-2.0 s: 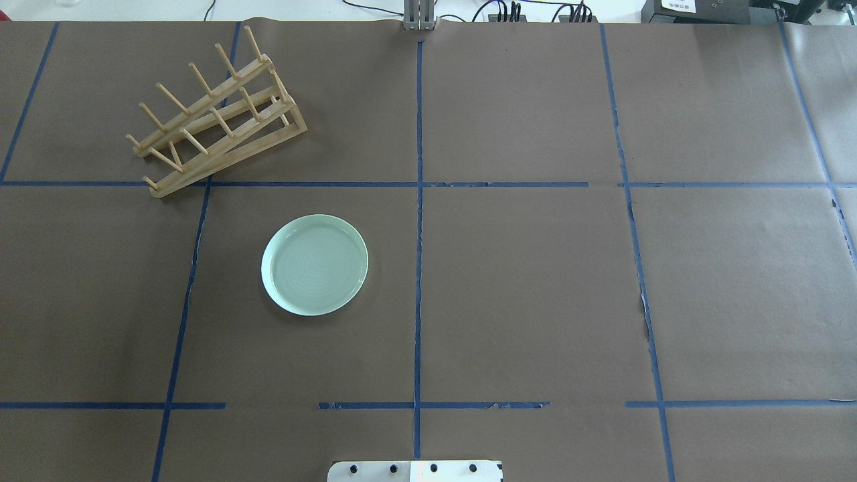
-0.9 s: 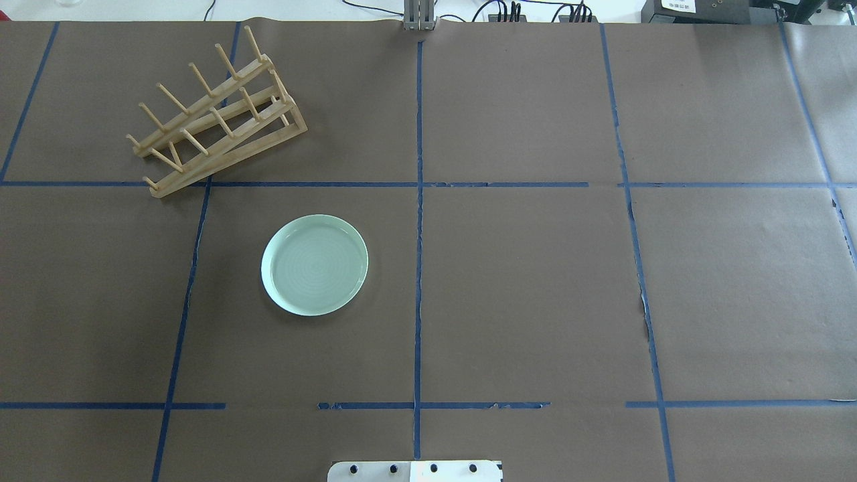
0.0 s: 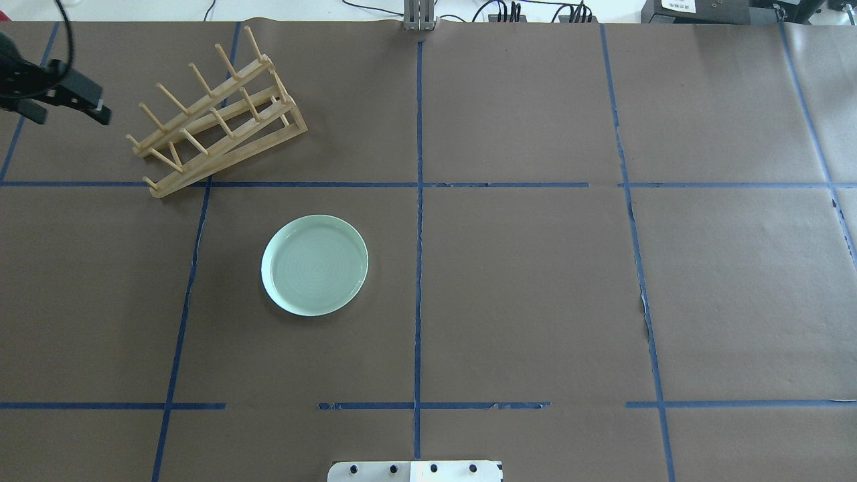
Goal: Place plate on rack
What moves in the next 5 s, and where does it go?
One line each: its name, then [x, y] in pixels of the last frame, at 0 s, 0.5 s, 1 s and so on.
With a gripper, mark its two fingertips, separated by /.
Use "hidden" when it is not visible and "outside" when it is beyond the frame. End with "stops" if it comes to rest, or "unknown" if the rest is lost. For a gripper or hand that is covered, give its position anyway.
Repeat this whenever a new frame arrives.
pale green plate: [315, 265] [315, 265] [315, 265] [315, 265] [315, 265] [315, 265] [315, 265] [315, 265] [312, 269] [281, 248] [223, 170]
robot's left gripper: [134, 137]/[195, 138] [257, 197]/[317, 194] [319, 235]/[373, 231] [334, 259]/[384, 255] [340, 266]/[385, 263] [343, 269]/[382, 267] [347, 273]/[382, 271] [359, 273]/[374, 272] [364, 271]/[367, 271] [338, 243]/[340, 243] [266, 128]/[267, 127]

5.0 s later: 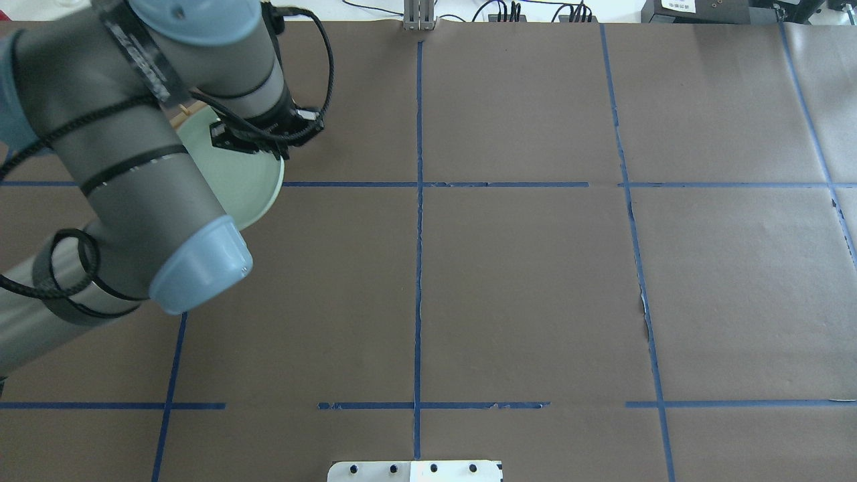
pale green plate: [222, 169] [147, 67] [125, 47] [152, 63] [172, 60] [185, 41] [199, 21] [212, 1] [226, 4] [230, 13] [235, 35]
robot's left gripper: [265, 126]/[266, 126] [189, 25]/[191, 24] outside [155, 8]/[156, 7] [162, 13]/[163, 12] outside outside outside outside outside [227, 1]/[228, 0]

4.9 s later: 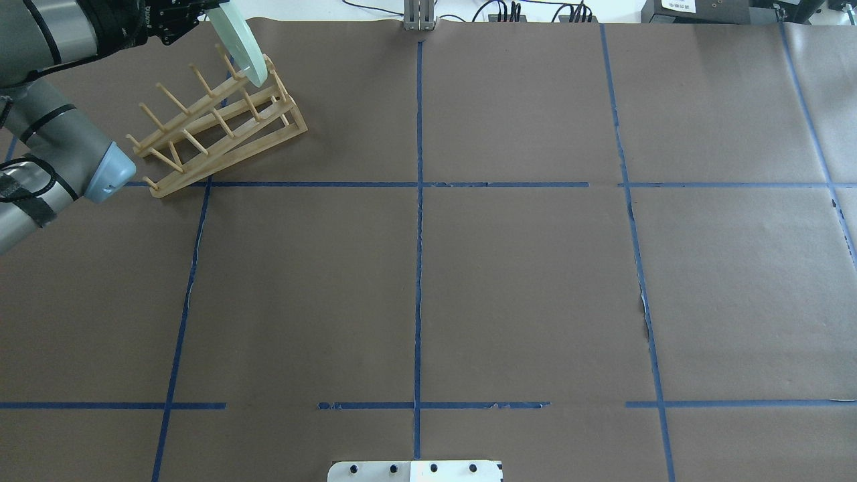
pale green plate: [236, 33] [234, 40] [243, 50] [250, 58] stops
robot's left gripper: outside [227, 12]/[228, 11] [229, 22]/[232, 12] [215, 38]/outside [180, 33]/[203, 5] [62, 25]/[102, 13] outside/[3, 69] outside outside outside outside

